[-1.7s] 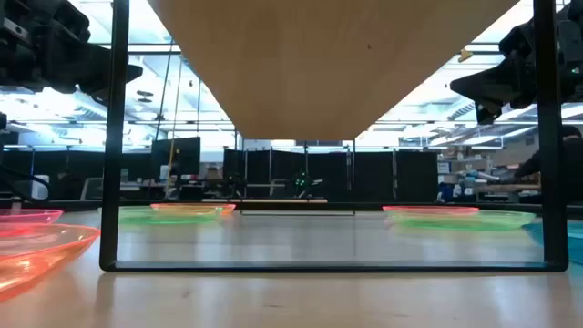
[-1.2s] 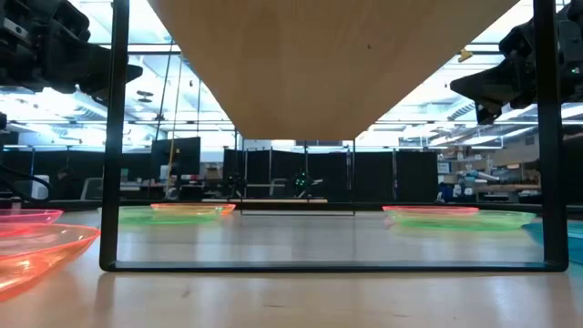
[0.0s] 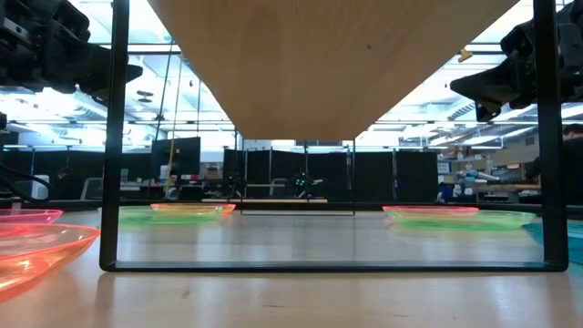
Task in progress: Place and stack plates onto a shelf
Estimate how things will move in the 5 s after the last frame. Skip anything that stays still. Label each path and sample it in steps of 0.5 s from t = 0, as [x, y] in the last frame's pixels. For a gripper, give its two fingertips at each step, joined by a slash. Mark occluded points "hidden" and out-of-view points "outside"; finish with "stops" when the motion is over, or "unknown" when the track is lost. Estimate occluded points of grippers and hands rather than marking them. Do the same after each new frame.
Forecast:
robot's left gripper: [140, 71]/[126, 60] [141, 70]/[126, 59] [141, 71]/[127, 60] [143, 50]/[130, 37] [150, 40]/[147, 25] [149, 18]/[154, 10] [173, 35]/[180, 31] [175, 137]/[183, 134] [163, 175]/[172, 173] [159, 189]/[168, 188] [157, 205]/[166, 203]

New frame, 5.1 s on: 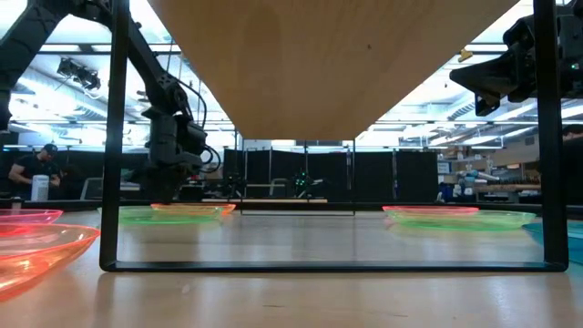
orange translucent plate: [192, 210] [189, 200] [188, 201] [187, 188] [184, 155] [177, 121] [168, 92] [190, 70] [223, 60] hidden hidden
robot's left gripper: [158, 206]/[168, 203] [161, 206]/[164, 205] [162, 204]/[162, 204] [162, 173]/[162, 173] [156, 139]/[157, 139] [147, 111]/[147, 111] [139, 93]/[139, 93] [171, 75]/[171, 75] [223, 78]/[223, 78] [241, 103]/[241, 103] [248, 106]/[249, 105]

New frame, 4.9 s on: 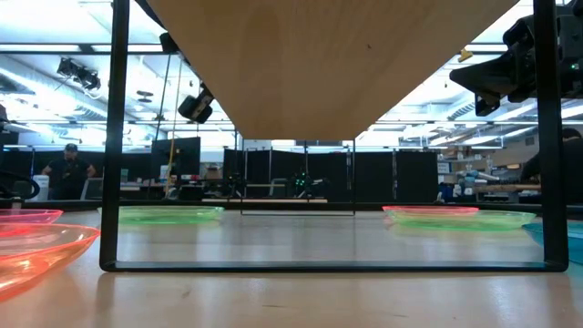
robot's left gripper: [248, 104]/[249, 104] [247, 112]/[250, 107] [243, 118]/[252, 107] [241, 92]/[248, 80] [209, 84]/[213, 73] [205, 106]/[206, 94] stops
robot's right gripper: [444, 67]/[443, 67] [444, 67]/[443, 67] [444, 67]/[443, 67] [444, 55]/[444, 56] [453, 20]/[446, 31] [471, 7]/[468, 21] [481, 85]/[486, 96] [477, 132]/[483, 139] [472, 154]/[479, 160] [478, 185]/[485, 191] [474, 195]/[481, 201]

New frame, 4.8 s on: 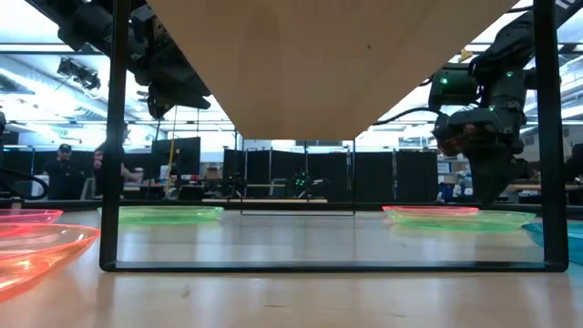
green translucent plate: [462, 220] [465, 213] [468, 207] [481, 209] [507, 209] [516, 171] [476, 98] hidden hidden hidden hidden
robot's right gripper: [471, 189]/[478, 195] [473, 203]/[479, 209] [476, 209]/[480, 211] [488, 212]/[489, 212] [532, 190]/[532, 190] [517, 139]/[517, 139] [474, 59]/[474, 59] [430, 32]/[430, 32] [373, 17]/[373, 17] [353, 34]/[353, 34] [344, 46]/[344, 46]

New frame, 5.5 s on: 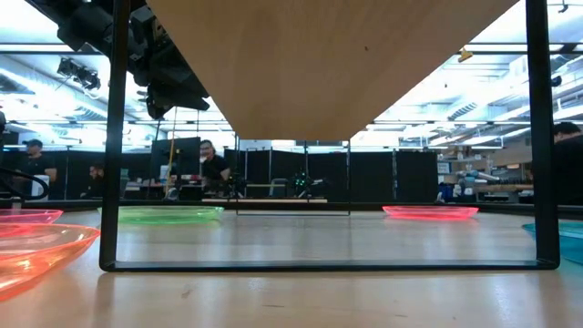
robot's left gripper: [205, 105]/[206, 94] [205, 105]/[206, 94] [205, 105]/[206, 94] [205, 105]/[206, 94] [206, 105]/[206, 94] [203, 102]/[202, 89] [199, 94]/[196, 81] [181, 61]/[174, 43] [90, 125]/[81, 115] [50, 174]/[37, 168] [29, 205]/[18, 201]
robot's right gripper: [346, 40]/[347, 41] [345, 43]/[346, 44] [344, 44]/[345, 48] [340, 45]/[343, 57] [329, 31]/[333, 48] [332, 20]/[336, 37] [368, 1]/[370, 16] [395, 19]/[397, 29] [412, 72]/[415, 78] [414, 113]/[417, 119] [418, 123]/[422, 129]

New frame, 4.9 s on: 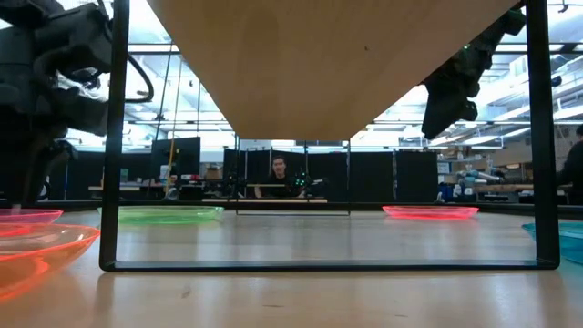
pink translucent plate: [13, 220] [13, 220] [24, 221] [24, 222] [43, 151] [66, 62] [93, 3] hidden hidden hidden hidden
robot's left gripper: [32, 202]/[21, 199] [20, 220]/[11, 216] [20, 216]/[17, 214] [16, 214]/[16, 214] [26, 176]/[25, 175] [56, 81]/[55, 81] [120, 13]/[120, 13] [162, 10]/[162, 9] [223, 49]/[223, 48] [249, 90]/[249, 90] [254, 95]/[254, 94]

